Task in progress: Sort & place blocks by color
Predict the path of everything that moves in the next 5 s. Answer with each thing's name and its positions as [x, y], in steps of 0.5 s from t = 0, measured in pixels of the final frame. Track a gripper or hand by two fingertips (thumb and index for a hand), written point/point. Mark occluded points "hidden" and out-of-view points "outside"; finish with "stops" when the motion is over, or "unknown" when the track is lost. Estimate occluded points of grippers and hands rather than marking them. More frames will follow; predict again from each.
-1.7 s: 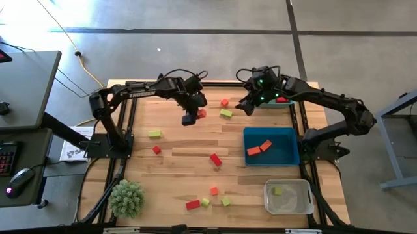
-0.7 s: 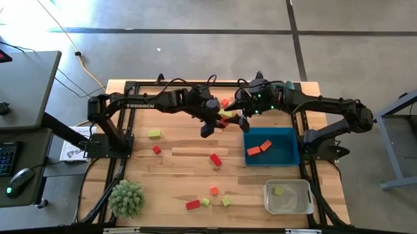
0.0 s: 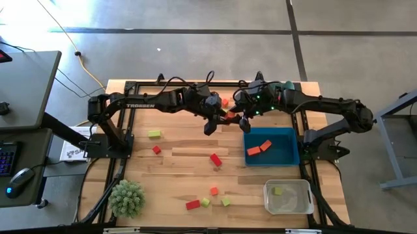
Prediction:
orange cube: [230, 115] hidden hidden hidden [284, 148] [282, 148] stops
robot's left gripper: [229, 118]/[229, 122] [229, 117]/[229, 122] [227, 114]/[228, 123] [227, 114]/[228, 123] [227, 114]/[228, 123] [226, 111]/[227, 121] [220, 109]/[222, 118] [218, 105]/[220, 114] [215, 98]/[218, 107] [212, 93]/[217, 101] [209, 89]/[215, 95]
robot's right gripper: [227, 121]/[227, 114] [227, 121]/[227, 117] [234, 124]/[235, 120] [255, 132]/[257, 128] [275, 142]/[278, 138] [281, 148]/[284, 145] [275, 149]/[281, 144] [269, 147]/[275, 142] [248, 135]/[253, 129] [227, 104]/[231, 97] [226, 91]/[230, 84]

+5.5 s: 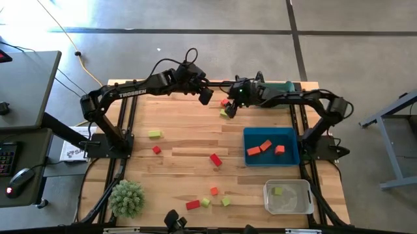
green rectangular block: [226, 113] [226, 113] [226, 113] [227, 114] [230, 116] [235, 118] [243, 138] [254, 164] [270, 182] [286, 195] hidden
robot's left gripper: [207, 85]/[213, 91] [206, 87]/[212, 93] [206, 88]/[212, 94] [206, 88]/[212, 94] [204, 89]/[210, 95] [202, 92]/[208, 99] [202, 94]/[206, 101] [204, 103]/[208, 111] [209, 123]/[213, 132] [208, 151]/[211, 161] [199, 175]/[200, 186]
robot's right gripper: [223, 105]/[227, 99] [225, 115]/[227, 108] [225, 116]/[228, 109] [226, 119]/[229, 113] [231, 120]/[232, 117] [235, 122]/[237, 120] [243, 140]/[246, 138] [256, 170]/[258, 167] [275, 190]/[276, 186] [290, 199]/[290, 194] [295, 203]/[296, 197]

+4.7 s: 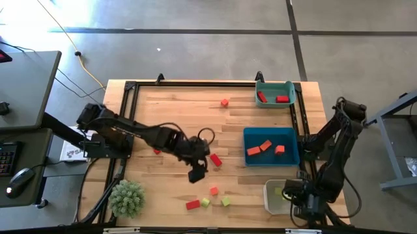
robot's left gripper: [206, 161]/[208, 171] [193, 184]/[194, 195] [189, 193]/[191, 204] [186, 198]/[188, 210] [188, 201]/[189, 213] [190, 198]/[192, 209] [191, 198]/[192, 208] [191, 199]/[191, 204] [194, 195]/[195, 200] [196, 183]/[197, 188] [204, 160]/[204, 165]
robot's right gripper: [293, 201]/[293, 196] [295, 204]/[296, 195] [293, 201]/[294, 191] [293, 199]/[294, 190] [293, 199]/[294, 190] [292, 199]/[294, 189] [290, 198]/[292, 188] [288, 196]/[290, 187] [287, 197]/[289, 188] [283, 198]/[285, 188] [269, 190]/[272, 181]

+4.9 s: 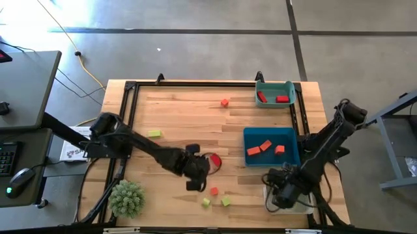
red rectangular block: hidden [214, 143] [217, 135] [220, 127] [221, 127] [225, 123] [235, 107] [248, 87] hidden [266, 98] [267, 98]
hand on the left: outside outside outside outside outside outside outside [176, 231]/[171, 227] [170, 223]/[164, 218] [167, 219]/[160, 214] [165, 218]/[159, 214]
robot's left gripper: [202, 165]/[202, 170] [212, 141]/[211, 145] [217, 125]/[216, 130] [218, 124]/[217, 129] [222, 123]/[221, 128] [223, 116]/[223, 125] [219, 98]/[220, 107] [210, 80]/[213, 89] [203, 71]/[207, 79] [200, 68]/[205, 75] [200, 68]/[205, 75]
robot's right gripper: [273, 192]/[276, 183] [251, 174]/[254, 167] [229, 150]/[234, 145] [223, 131]/[228, 128] [222, 125]/[225, 123] [225, 123]/[226, 122] [234, 106]/[235, 106] [246, 87]/[247, 86] [262, 83]/[263, 82] [266, 92]/[267, 91] [268, 92]/[271, 90]

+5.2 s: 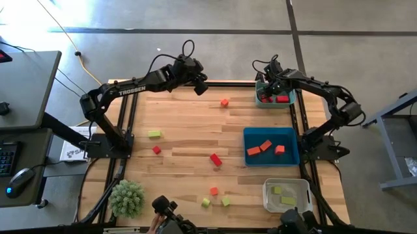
hand on the left: [165, 218]/[158, 214] [161, 217]/[154, 213] [152, 227]/[146, 223] outside outside outside outside outside outside outside outside
robot's left gripper: [199, 68]/[204, 75] [195, 69]/[200, 75] [188, 79]/[193, 85] [187, 86]/[191, 93] stops
robot's right gripper: [266, 93]/[271, 91] [261, 93]/[266, 91] [245, 79]/[249, 77] [236, 69]/[239, 65] [231, 60]/[237, 55] [223, 78]/[228, 74] [222, 90]/[228, 87] [221, 98]/[226, 94] [221, 103]/[226, 99] [222, 105]/[227, 101] [227, 109]/[229, 107]

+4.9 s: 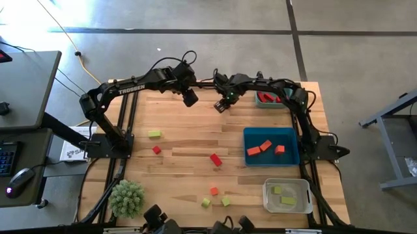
orange cube: hidden hidden [229, 129] [238, 141] [247, 147] hidden hidden [259, 141] stops
robot's left gripper: [188, 87]/[192, 93] [188, 87]/[192, 93] [188, 87]/[192, 94] [187, 88]/[191, 95] [187, 89]/[191, 96] [189, 91]/[193, 98] [181, 101]/[186, 108] [163, 116]/[167, 124] [152, 124]/[154, 132] [148, 130]/[149, 138] [152, 130]/[152, 139]
robot's right gripper: [225, 107]/[228, 105] [230, 113]/[233, 110] [240, 123]/[244, 121] [253, 131]/[257, 129] [255, 143]/[259, 140] [258, 141]/[264, 137] [257, 137]/[264, 133] [258, 134]/[264, 130] [258, 134]/[264, 130] [258, 131]/[264, 128] [258, 130]/[264, 127]

